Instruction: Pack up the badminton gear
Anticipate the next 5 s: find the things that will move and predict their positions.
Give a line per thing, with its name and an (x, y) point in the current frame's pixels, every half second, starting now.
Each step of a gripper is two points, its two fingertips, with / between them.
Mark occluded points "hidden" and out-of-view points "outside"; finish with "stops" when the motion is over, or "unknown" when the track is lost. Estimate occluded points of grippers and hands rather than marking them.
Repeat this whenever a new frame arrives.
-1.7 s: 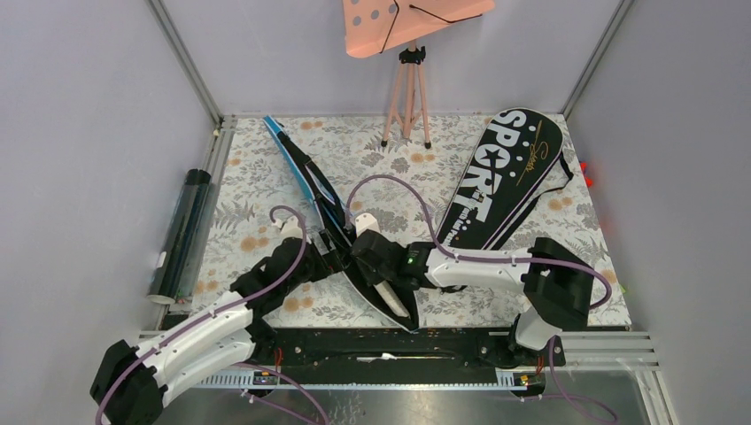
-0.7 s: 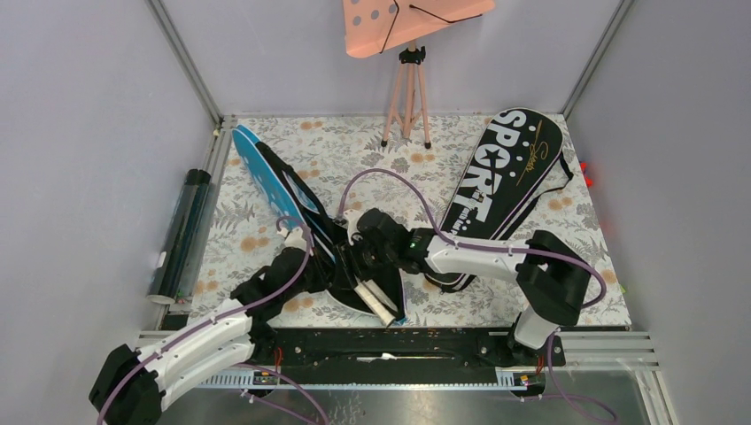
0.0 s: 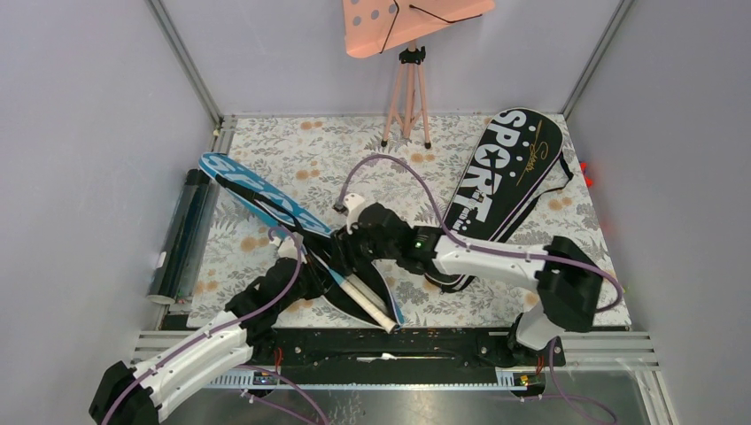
blue racket bag: (295, 235) (287, 233) (285, 234) (292, 234) (307, 231) (322, 228) (337, 224) (341, 227) (352, 232) stops
blue badminton racket with white grip: (302, 244) (293, 246) (290, 247) (295, 247) (309, 243) (323, 239) (337, 235) (343, 236) (355, 239) stops
blue badminton racket with white grip: (302, 238) (293, 238) (287, 238) hidden hidden hidden hidden hidden (350, 232) (355, 235) (357, 232)
robot's left gripper: (333, 278)/(334, 278) (327, 282)/(328, 281) (318, 282)/(319, 281) (323, 279)/(324, 279) (339, 269)/(340, 269) (351, 269)/(352, 269) (352, 272)/(353, 272) (348, 271)/(349, 271) (335, 271)/(336, 271) (334, 271)/(335, 271) (339, 268)/(340, 268)
robot's right gripper: (329, 265)/(342, 254) (308, 262)/(321, 249) (299, 263)/(299, 263) (323, 265)/(328, 256) (355, 260)/(360, 253) (363, 258)/(377, 251) (346, 245)/(364, 241) (358, 249)/(358, 249) (412, 268)/(412, 268) (455, 264)/(455, 264) (444, 285)/(465, 274)

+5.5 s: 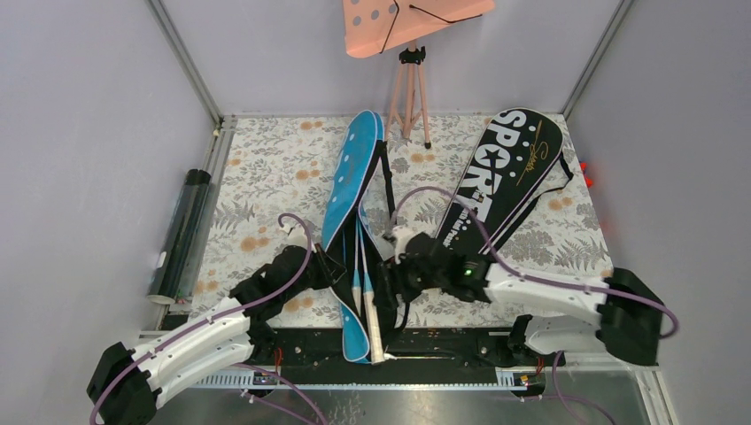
blue racket bag: (357, 234) (353, 236) (351, 240) (345, 240) (341, 235) (339, 235) (343, 231) (348, 226) (353, 224) (357, 226) (360, 228)
blue badminton racket with white grip: (360, 239) (356, 245) (353, 250) (348, 249) (343, 239) (342, 238) (344, 234) (347, 227) (351, 225) (357, 227) (362, 229)
robot's left gripper: (343, 268)/(344, 268) (349, 274)/(349, 274) (347, 281)/(348, 281) (347, 281)/(348, 281) (350, 280)/(351, 280) (344, 274)/(345, 274) (351, 275)/(352, 274) (352, 273)/(356, 273) (320, 178)/(353, 200) (335, 185)/(336, 226) (317, 216)/(312, 248)
robot's right gripper: (373, 302)/(389, 291) (357, 291)/(357, 291) (354, 295)/(368, 287) (354, 308)/(357, 307) (351, 281)/(357, 280) (341, 284)/(354, 277) (360, 263)/(380, 244) (355, 246)/(355, 246) (376, 209)/(376, 209) (400, 220)/(400, 220) (402, 220)/(402, 220)

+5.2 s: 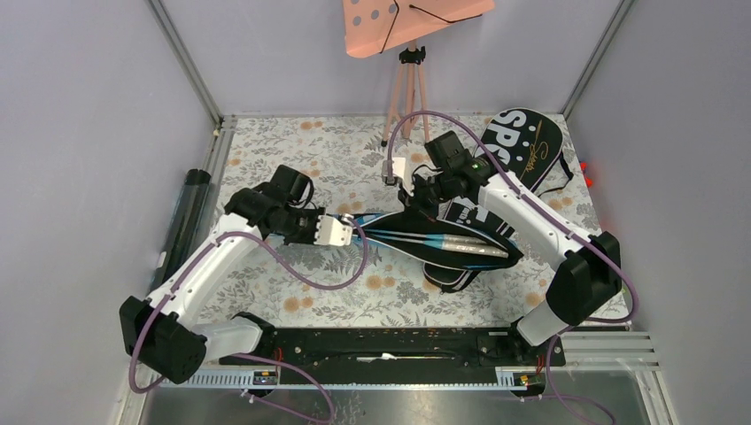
blue racket bag: (361, 229) (356, 231) (351, 232) (349, 230) (348, 231) (360, 233) (372, 235) (355, 226) (325, 213) (321, 211) (328, 214)
blue badminton racket with white grip: (364, 230) (358, 231) (354, 231) (352, 229) (350, 230) (362, 232) (374, 235) (357, 226) (328, 213) (324, 211) (330, 213)
blue badminton racket with white grip: (359, 229) hidden hidden hidden hidden hidden hidden hidden (317, 207) hidden hidden
robot's left gripper: (314, 232)/(314, 237) (323, 227)/(323, 230) (327, 230)/(327, 234) (328, 230)/(329, 234) (329, 232)/(329, 235) (330, 231)/(331, 235) (330, 237)/(330, 240) (333, 223)/(333, 226) (273, 212)/(273, 216) (283, 224)/(283, 228) (289, 225)/(290, 229)
robot's right gripper: (403, 219)/(403, 219) (395, 217)/(410, 204) (370, 232)/(382, 225) (377, 237)/(392, 230) (364, 236)/(381, 227) (377, 231)/(378, 230) (382, 246)/(383, 245) (391, 240)/(393, 239) (465, 257)/(465, 257) (393, 239)/(404, 230) (344, 223)/(358, 211)

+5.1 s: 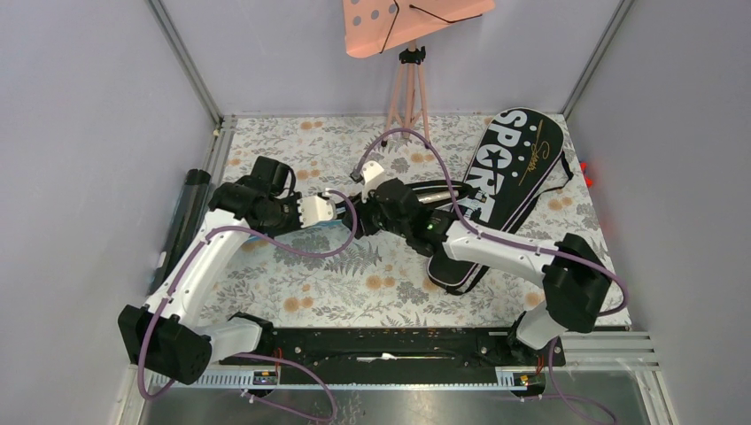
robot's left gripper: (289, 225)/(290, 229) (290, 225)/(291, 229) (290, 225)/(291, 229) (293, 223)/(294, 226) (310, 208)/(310, 212) (307, 221)/(307, 225) (307, 223)/(307, 227) (307, 225)/(307, 229) (309, 224)/(309, 228) (296, 232)/(296, 236) (297, 234)/(297, 238)
robot's right gripper: (343, 220)/(358, 209) (341, 219)/(355, 210) (340, 216)/(351, 210) (359, 213)/(359, 213) (411, 191)/(411, 191) (402, 222)/(404, 220) (376, 236)/(387, 218) (381, 212)/(382, 212) (398, 207)/(398, 207) (451, 198)/(460, 193) (373, 220)/(384, 211)

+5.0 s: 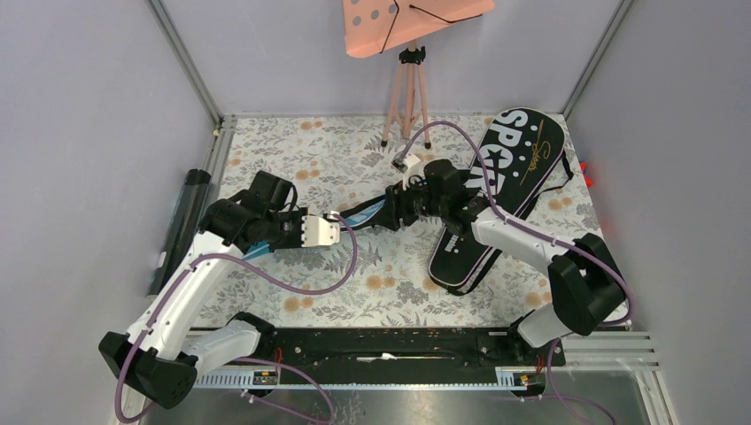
blue racket bag: (341, 220) (341, 220) (341, 221) (339, 218) (338, 218) (340, 219) (340, 220) (340, 221) (342, 226) (342, 225) (341, 239)
robot's left gripper: (297, 234)/(297, 238) (298, 234)/(297, 238) (297, 234)/(297, 238) (308, 218)/(308, 222) (287, 233)/(287, 237) (292, 232)/(293, 236) (295, 232)/(295, 236) (297, 233)/(297, 237) (295, 235)/(295, 240) (297, 235)/(297, 239) (316, 222)/(308, 263)
robot's right gripper: (373, 220)/(383, 212) (364, 229)/(373, 222) (371, 227)/(371, 227) (388, 203)/(388, 203) (486, 196)/(486, 196) (373, 222)/(386, 208) (370, 225)/(378, 217) (379, 215)/(379, 215) (431, 202)/(431, 202) (481, 183)/(481, 183) (497, 177)/(529, 172)

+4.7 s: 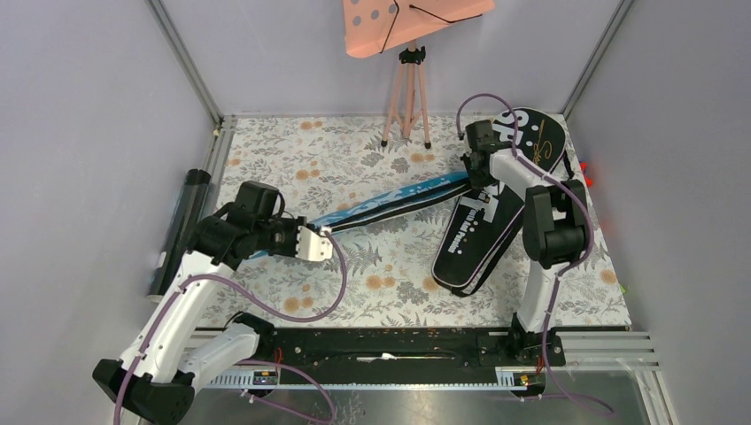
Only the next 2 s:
blue racket bag: (341, 223) (341, 249) stops
robot's left gripper: (304, 234)/(303, 238) (335, 207)/(333, 252) (269, 156)/(308, 149) (242, 198)/(279, 182) (238, 206)/(274, 188)
robot's right gripper: (483, 186)/(486, 184) (495, 166)/(529, 172) (502, 192)/(533, 206) (513, 192)/(546, 205) (512, 198)/(545, 211)

